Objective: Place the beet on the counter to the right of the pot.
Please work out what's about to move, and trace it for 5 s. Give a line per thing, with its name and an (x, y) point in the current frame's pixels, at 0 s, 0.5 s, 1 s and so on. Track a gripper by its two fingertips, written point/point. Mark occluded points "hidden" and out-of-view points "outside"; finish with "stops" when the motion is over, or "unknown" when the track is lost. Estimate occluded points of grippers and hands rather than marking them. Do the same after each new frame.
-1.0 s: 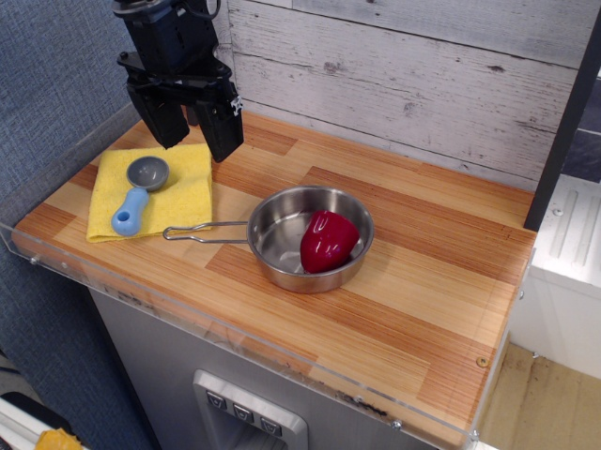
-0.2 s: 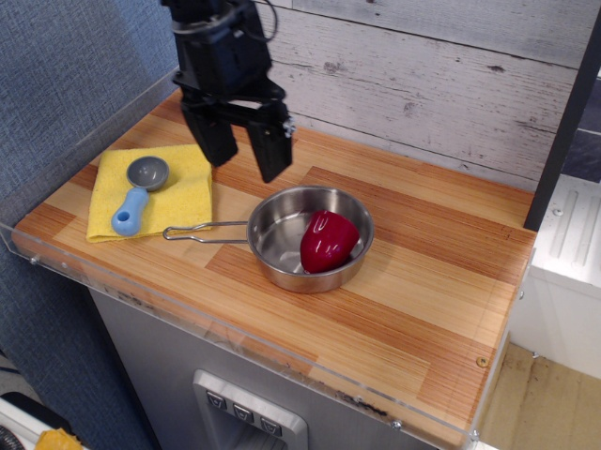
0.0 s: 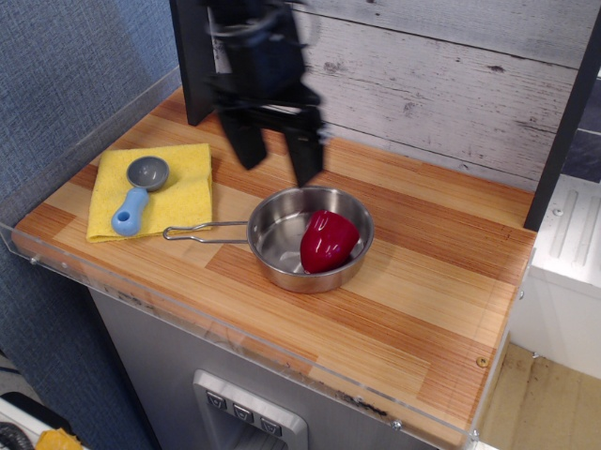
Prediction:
dark red toy beet: (328, 242) (328, 242) (328, 242) (328, 242) (328, 242) (327, 242) (321, 243) (310, 241) (299, 240) (344, 219) (413, 262)
black robot gripper: (252, 166)/(304, 183) (271, 181)/(327, 204) (291, 197)/(350, 225) (280, 216)/(345, 252) (269, 217)/(335, 252) (266, 224)/(329, 256) (281, 234)/(338, 268) (273, 242)/(327, 272) (265, 249)/(316, 276) (309, 226)/(366, 255) (377, 269)/(435, 304)

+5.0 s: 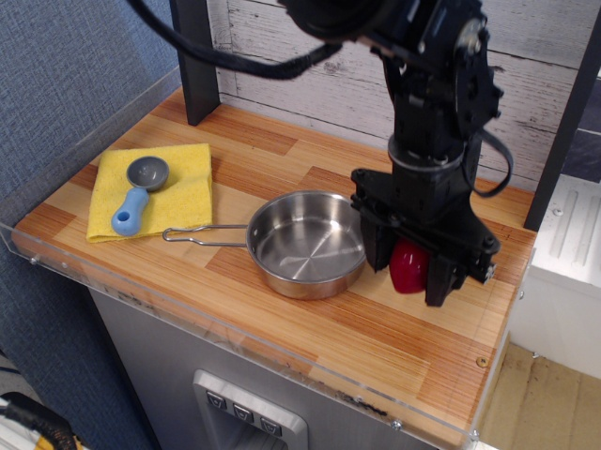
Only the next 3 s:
dark red toy beet: (413, 262) (377, 276) (359, 282) (368, 287) (377, 292) stops
steel pot with wire handle: (307, 244) (292, 237) (282, 233) stops
black robot gripper: (377, 269)/(435, 304) (344, 285)/(396, 317) (327, 292)/(378, 323) (323, 266)/(379, 300) (319, 239)/(380, 277) (281, 177)/(342, 209) (229, 140)/(286, 163)

